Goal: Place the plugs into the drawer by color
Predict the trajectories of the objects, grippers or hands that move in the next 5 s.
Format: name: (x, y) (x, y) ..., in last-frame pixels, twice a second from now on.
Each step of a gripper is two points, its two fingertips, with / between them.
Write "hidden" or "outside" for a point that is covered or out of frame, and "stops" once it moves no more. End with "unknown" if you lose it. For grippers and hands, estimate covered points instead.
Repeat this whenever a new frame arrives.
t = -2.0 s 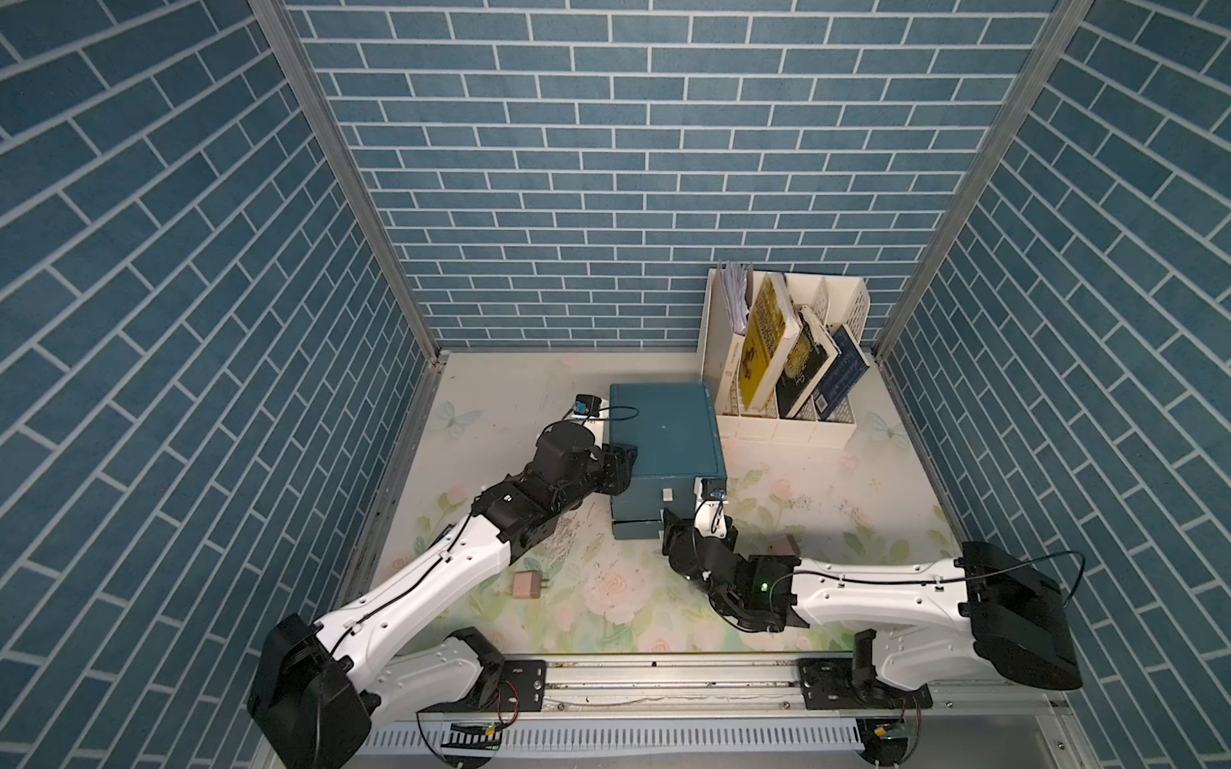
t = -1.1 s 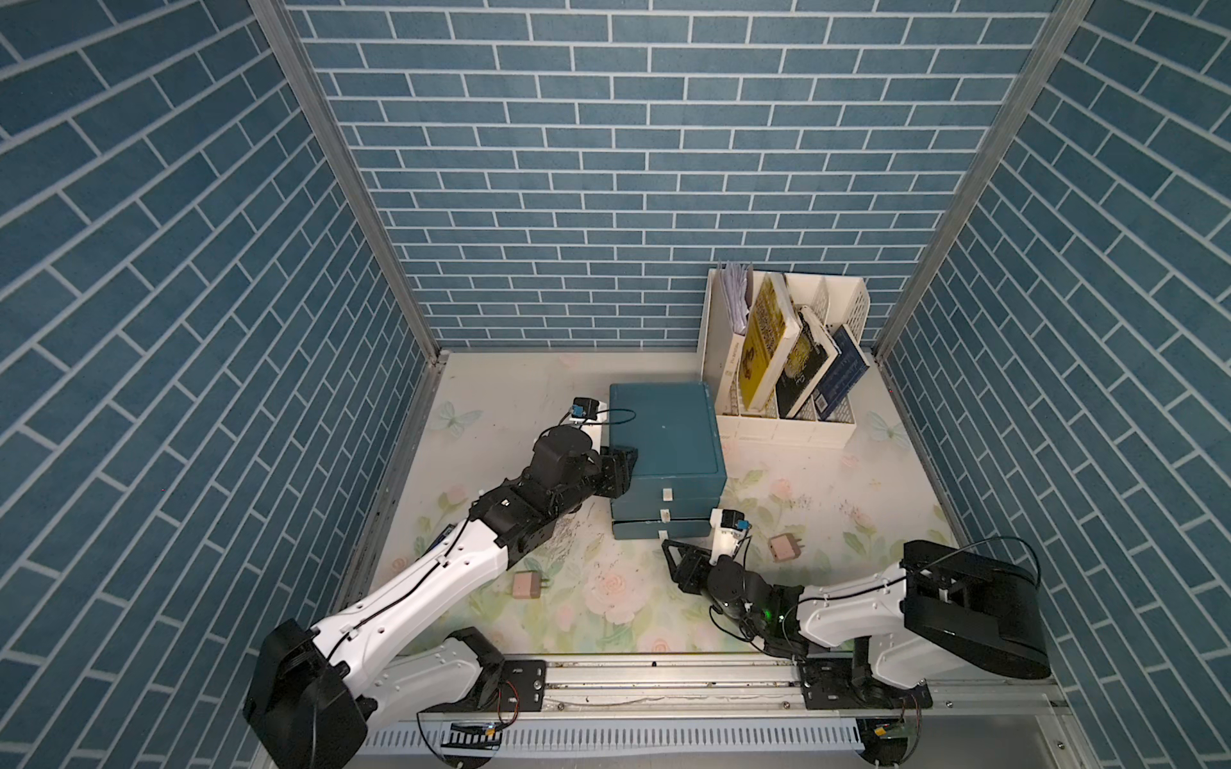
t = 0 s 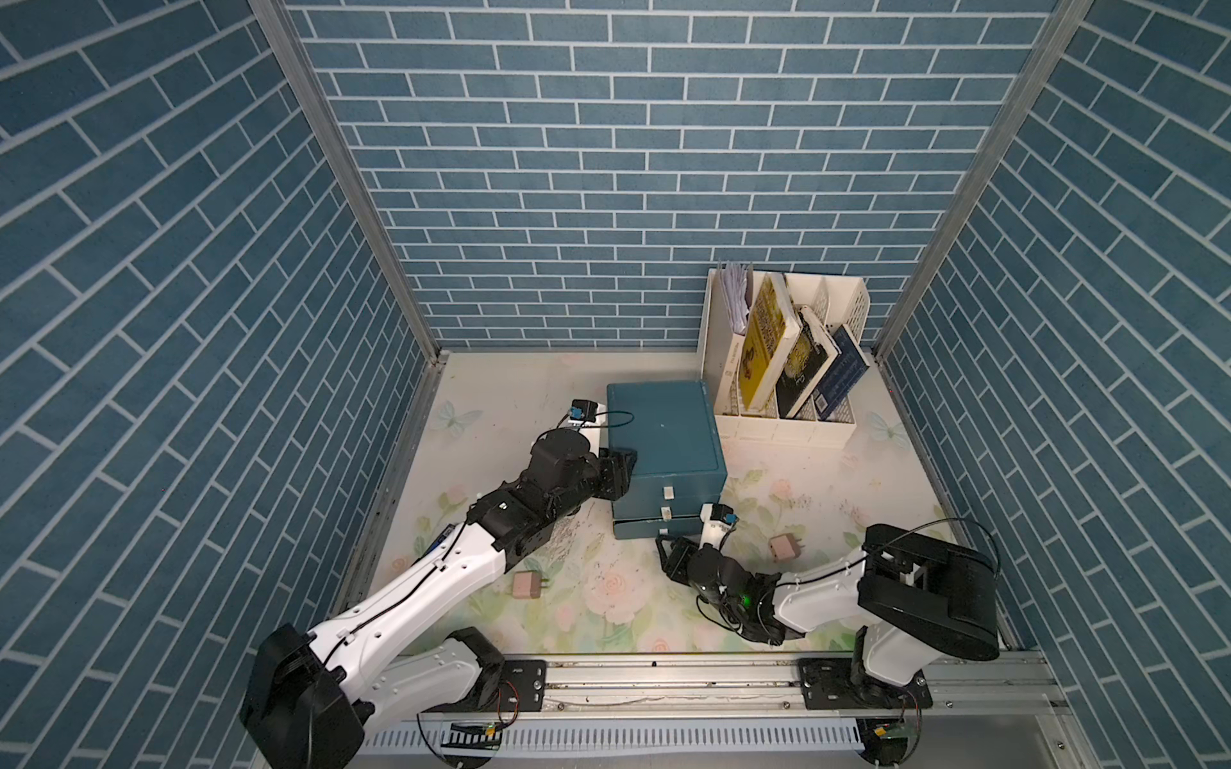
teal bottom drawer: (662, 500) (662, 500) (662, 516) (664, 539) (664, 547) stops
right gripper: (656, 536)/(675, 536) (662, 534)/(671, 534) (663, 552)/(673, 550) (665, 580)/(675, 578) (671, 579)/(682, 576) (700, 536)/(716, 532) (766, 533)/(782, 521) (772, 545)/(786, 526) (764, 552)/(777, 533) (764, 550)/(777, 533) (716, 552)/(731, 536)

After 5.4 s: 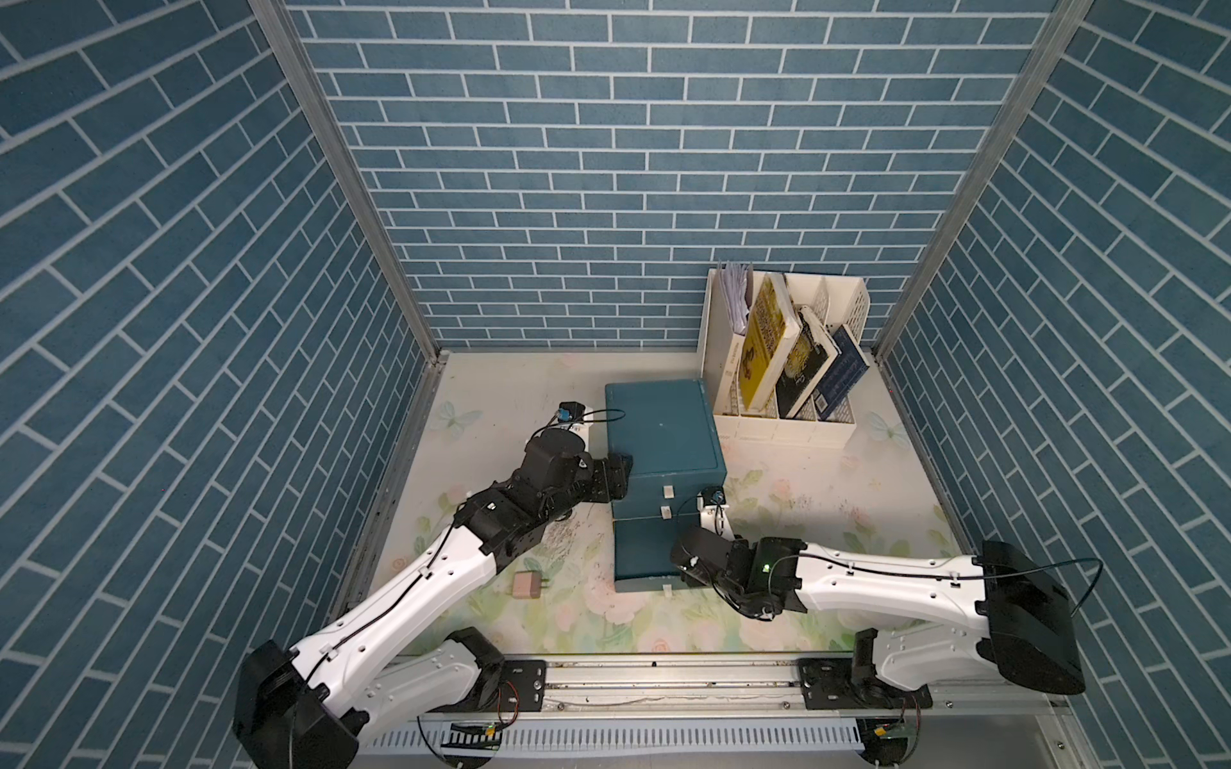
pink plug: (527, 584) (527, 584) (527, 584) hidden hidden hidden hidden hidden hidden hidden (640, 552)
left gripper: (631, 458)/(625, 494) (623, 444)/(615, 483) (566, 520)/(575, 544) (535, 562)/(553, 578) (533, 569)/(551, 584) (540, 570)/(554, 584) (546, 558)/(558, 571) (598, 559)/(605, 577) (648, 558)/(652, 576) (649, 546)/(657, 565) (638, 462)/(639, 497)
right gripper: (673, 554)/(689, 538) (673, 552)/(692, 533) (703, 554)/(712, 529) (723, 557)/(725, 527) (729, 559)/(729, 527) (729, 559)/(729, 527) (730, 558)/(730, 526) (734, 557)/(734, 524) (737, 556)/(737, 523) (732, 556)/(731, 523) (701, 572)/(698, 543)

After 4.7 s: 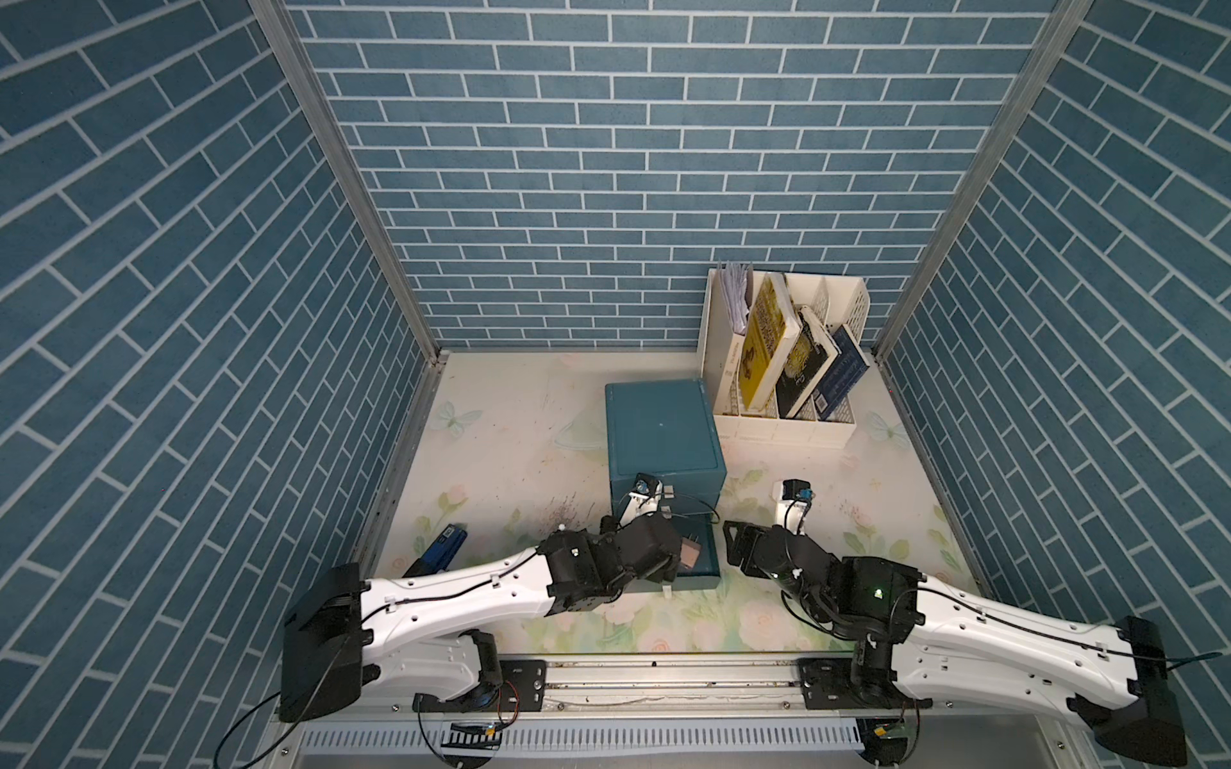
teal bottom drawer: (665, 550) (665, 550) (665, 550) (665, 550) (665, 550) (665, 550) (665, 543) (664, 531) (664, 518) stops
pink plug: (689, 552) (687, 552) (687, 552) (687, 552) (687, 552) (687, 552) (687, 543) (687, 531) (687, 523) hidden hidden
pink plug: hidden (640, 552) (640, 552) (640, 552) (640, 552) (640, 552) (640, 543) (638, 531) (637, 520) stops
left gripper: (646, 544)/(656, 565) (633, 408)/(627, 452) (624, 411)/(616, 450) (617, 428)/(610, 465) (616, 441)/(608, 476) (615, 442)/(610, 479) (620, 448)/(612, 484) stops
right gripper: (729, 556)/(727, 523) (683, 583)/(679, 556) (668, 602)/(659, 577) (659, 621)/(649, 596) (658, 619)/(654, 600) (656, 608)/(658, 591) (652, 595)/(656, 577) (650, 582)/(654, 563) (646, 567)/(653, 548) (634, 550)/(663, 546) (631, 553)/(675, 544)

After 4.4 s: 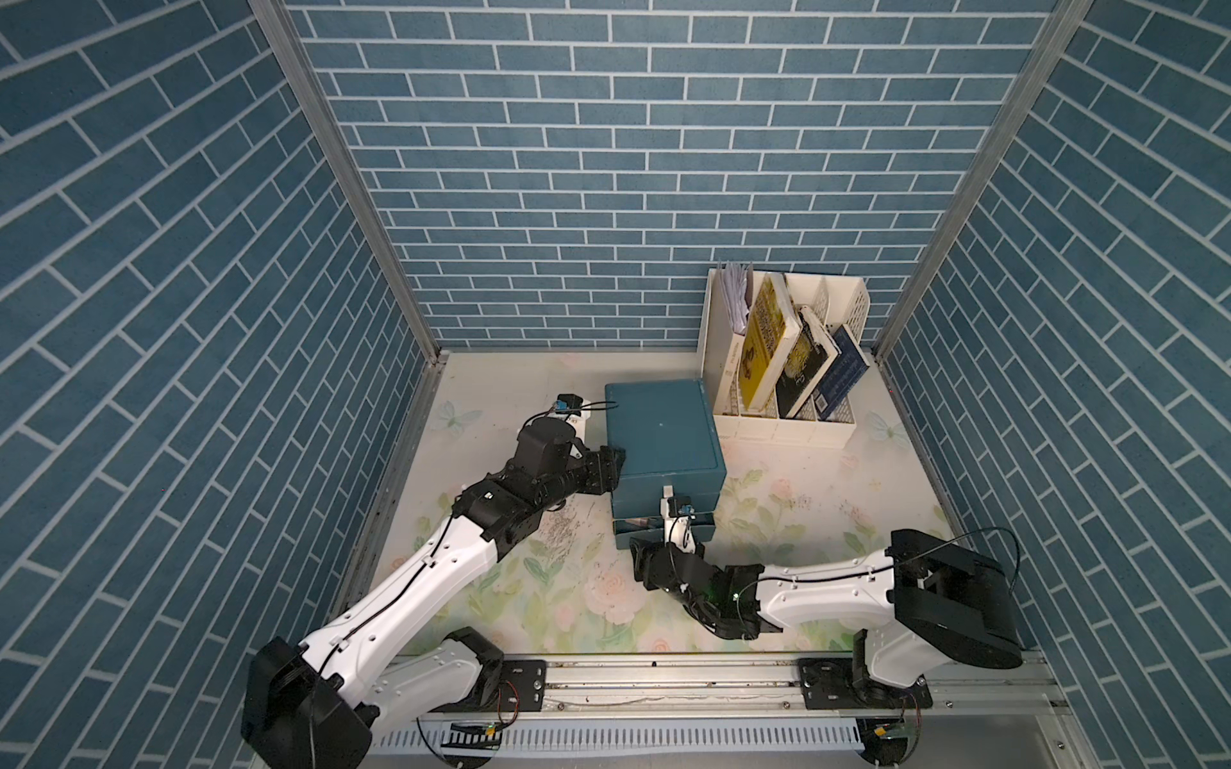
left gripper: (623, 450)/(615, 488) (626, 446)/(618, 484) (629, 442)/(621, 479) (628, 443)/(620, 480) (625, 444)/(617, 481) (623, 433)/(615, 471) (557, 396)/(568, 440) (433, 425)/(470, 424) (434, 464)/(478, 460) (455, 459)/(510, 455) (464, 451)/(521, 447)
right gripper: (635, 550)/(662, 546) (632, 553)/(673, 544) (629, 556)/(685, 542) (621, 547)/(689, 531) (626, 539)/(695, 524) (673, 504)/(758, 502) (767, 493)/(853, 516) (883, 469)/(935, 494) (882, 489)/(935, 509) (837, 465)/(898, 479) (818, 450)/(883, 464)

